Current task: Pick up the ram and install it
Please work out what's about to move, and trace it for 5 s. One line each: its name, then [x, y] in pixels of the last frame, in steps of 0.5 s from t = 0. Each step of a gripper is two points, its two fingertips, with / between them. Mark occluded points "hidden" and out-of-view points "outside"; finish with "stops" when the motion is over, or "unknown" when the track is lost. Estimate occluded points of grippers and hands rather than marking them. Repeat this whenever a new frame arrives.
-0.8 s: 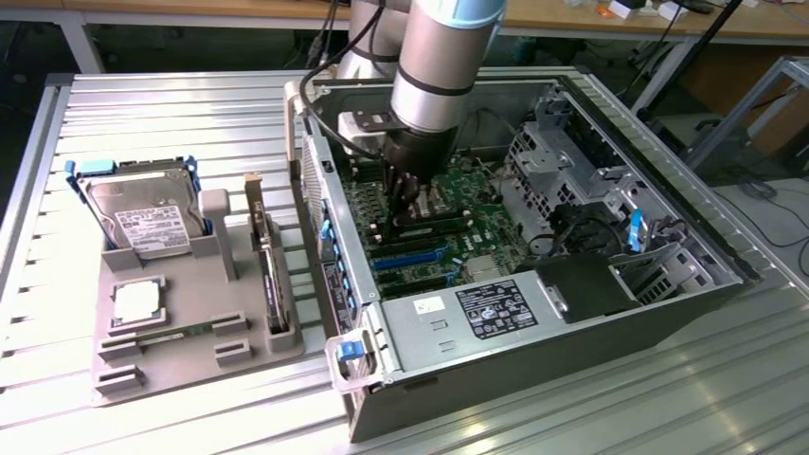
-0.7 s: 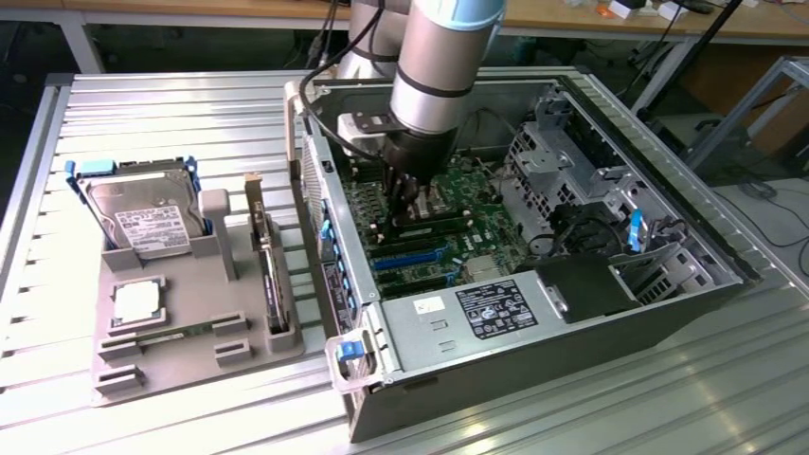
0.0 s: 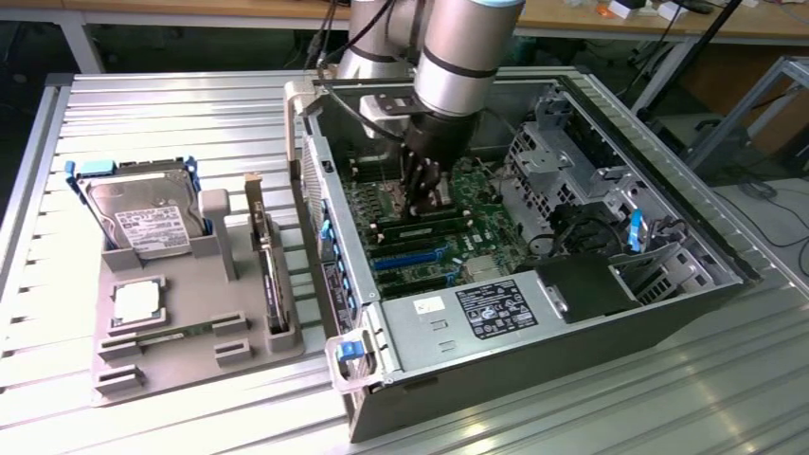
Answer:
black robot gripper: [403, 221]/[408, 221] [437, 216]/[442, 216] [461, 211]/[466, 211] [469, 204]/[474, 204] [476, 193]/[481, 194] stops

